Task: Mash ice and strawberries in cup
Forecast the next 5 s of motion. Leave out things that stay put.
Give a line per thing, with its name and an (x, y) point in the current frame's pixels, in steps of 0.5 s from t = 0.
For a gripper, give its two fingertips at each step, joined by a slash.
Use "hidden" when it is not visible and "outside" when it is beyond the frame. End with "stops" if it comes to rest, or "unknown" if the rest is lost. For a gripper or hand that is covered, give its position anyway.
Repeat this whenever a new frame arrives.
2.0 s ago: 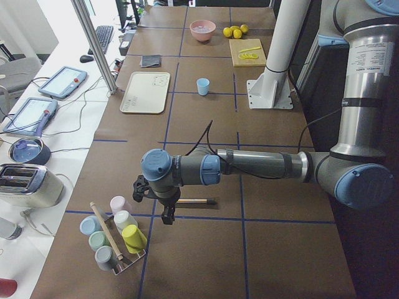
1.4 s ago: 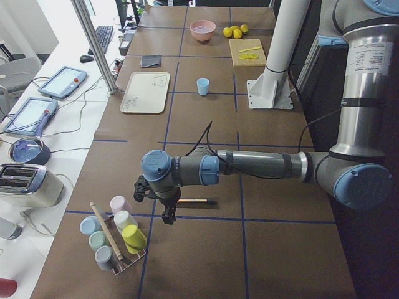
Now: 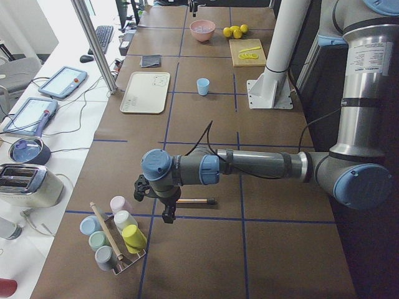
clear ice cube: (204, 31) (204, 31) (204, 31) (204, 31) (203, 31) (203, 31) (202, 31) (195, 31) (195, 46) (195, 62) (197, 70)
robot's right gripper: (194, 18)/(191, 14) (201, 27)/(198, 22) (204, 31)/(201, 26) (205, 33)/(202, 29) (204, 34)/(201, 30) (204, 34)/(202, 32) (202, 32)/(201, 31) (194, 33)/(193, 31) (189, 46)/(188, 45) (193, 65)/(192, 63) (201, 75)/(201, 73)

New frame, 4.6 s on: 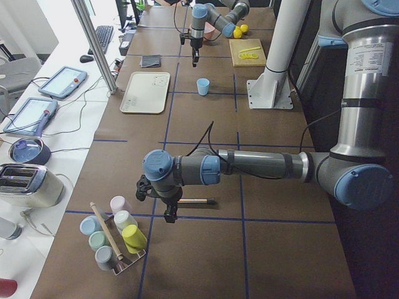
clear ice cube: (195, 66) (197, 72) (200, 77) (202, 80) hidden hidden hidden hidden hidden hidden hidden
robot's right gripper: (195, 68)/(194, 66) (202, 77)/(202, 74) (202, 80)/(201, 78) (202, 83)/(202, 76) (198, 79)/(198, 70) (189, 55)/(188, 47) (192, 36)/(190, 30) (202, 27)/(199, 21) (205, 28)/(202, 22) (205, 29)/(202, 23) (206, 30)/(203, 25)

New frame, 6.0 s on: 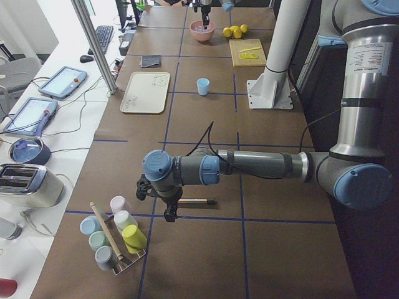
clear ice cube: (205, 29) (201, 29) (195, 31) (198, 47) (201, 63) (204, 76) (205, 79) hidden hidden hidden hidden
robot's right gripper: (205, 30)/(205, 28) (201, 25)/(200, 23) (196, 35)/(195, 33) (197, 58)/(197, 56) (203, 72)/(203, 69) (204, 77)/(204, 75) (205, 80)/(205, 72) (200, 73)/(200, 64) (195, 49)/(193, 41) (196, 29)/(193, 22) (201, 28)/(198, 23)

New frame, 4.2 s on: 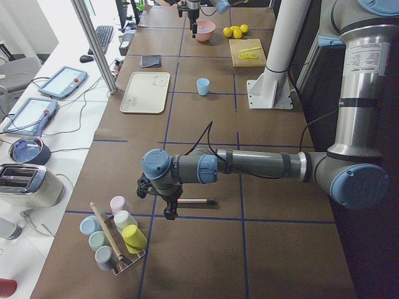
clear ice cube: (201, 29) (201, 29) (201, 29) (201, 29) (201, 29) (201, 29) (199, 26) (193, 24) (191, 35) (196, 51) (200, 67)
robot's right gripper: (194, 39)/(192, 32) (198, 27)/(195, 21) (202, 30)/(199, 24) (202, 31)/(200, 25) (202, 31)/(200, 26) (201, 31)/(200, 28) (200, 29)/(199, 27) (191, 23)/(191, 22) (191, 38)/(191, 36) (198, 60)/(198, 58) (202, 76)/(202, 73)

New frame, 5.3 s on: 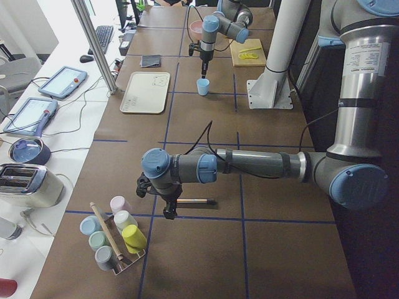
robot's left gripper: (175, 215)/(180, 193) (175, 215)/(180, 193) (173, 211)/(178, 189) (165, 204)/(172, 183) (153, 192)/(161, 173) (150, 183)/(160, 165) (166, 162)/(172, 145) (183, 163)/(186, 147) (188, 169)/(191, 154) (193, 172)/(196, 157) (196, 171)/(198, 161)
robot's right gripper: (204, 79)/(204, 77) (204, 81)/(205, 73) (191, 71)/(193, 62) (176, 44)/(176, 36) (182, 22)/(179, 17) (194, 7)/(191, 2) (197, 4)/outside stops

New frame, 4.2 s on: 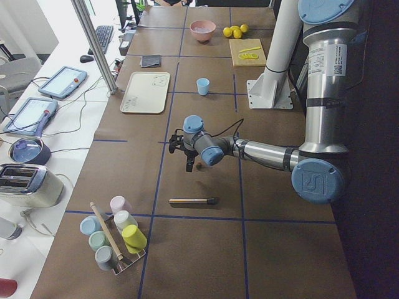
small red strawberry: (199, 166) (198, 165) (197, 163) (196, 157) (196, 127) (196, 97) (197, 79) (199, 76) hidden hidden hidden
robot's left gripper: (190, 171)/(193, 156) (195, 172)/(198, 158) (196, 169)/(198, 163) (196, 162)/(197, 157) (188, 128)/(189, 124) (188, 91)/(188, 87) (198, 78)/(197, 74) (199, 76)/(199, 73) (200, 79)/(199, 70) (199, 87)/(200, 77) (181, 114)/(186, 103)

